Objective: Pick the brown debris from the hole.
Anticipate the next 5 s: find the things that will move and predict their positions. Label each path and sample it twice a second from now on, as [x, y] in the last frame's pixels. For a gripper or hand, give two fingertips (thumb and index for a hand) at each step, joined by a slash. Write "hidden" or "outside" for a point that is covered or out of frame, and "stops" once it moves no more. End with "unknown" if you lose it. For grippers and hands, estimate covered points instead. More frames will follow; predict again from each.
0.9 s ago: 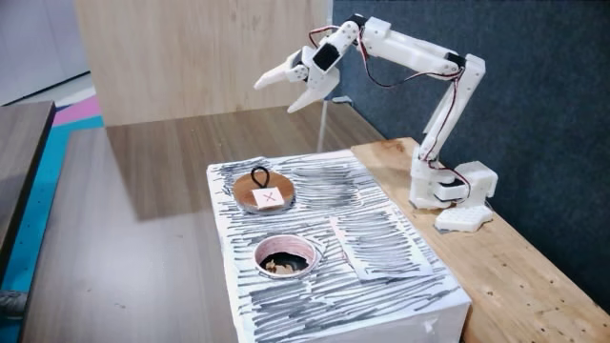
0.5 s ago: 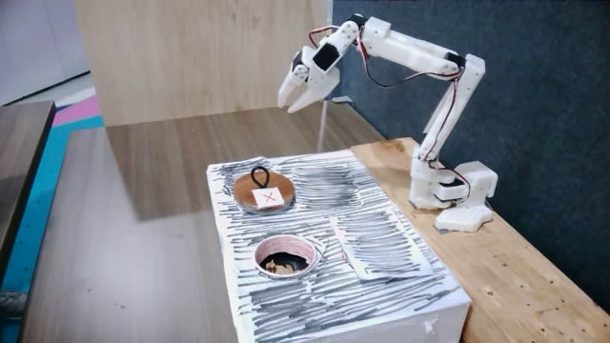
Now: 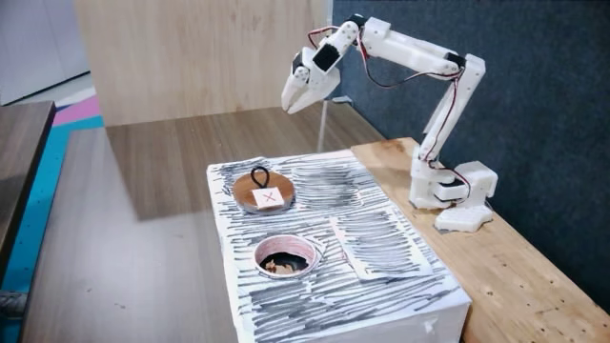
gripper: [280, 112]/[280, 111] [270, 140]/[261, 128] [276, 187]/[263, 176] [288, 225]/[274, 217] [311, 259]/[294, 253] [310, 257]/[292, 252] [296, 252]/[278, 247] [297, 261]/[280, 256] [294, 265]/[276, 260] [291, 278]/[273, 274] [294, 281]/[287, 279]

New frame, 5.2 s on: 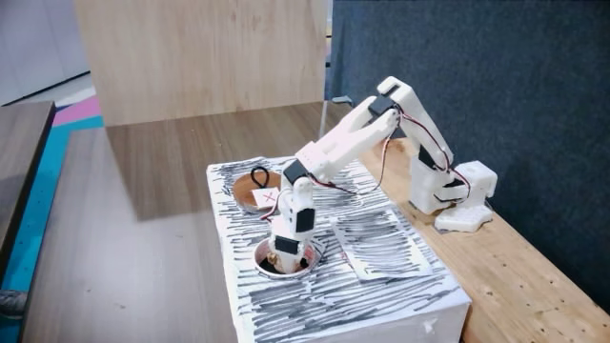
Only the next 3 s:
brown debris: [279, 263] [266, 234] [259, 154] [288, 99] [312, 83] [305, 113] [288, 171]
human hand: outside outside [45, 97]/[39, 101] [43, 98]/[37, 102] [25, 100]/[20, 104] outside outside
gripper: [294, 280]/[292, 280] [271, 266]/[269, 265] [233, 154]/[232, 153] [283, 115]/[282, 114] [300, 94]/[300, 94] [300, 95]/[300, 94] [298, 98]/[296, 81]

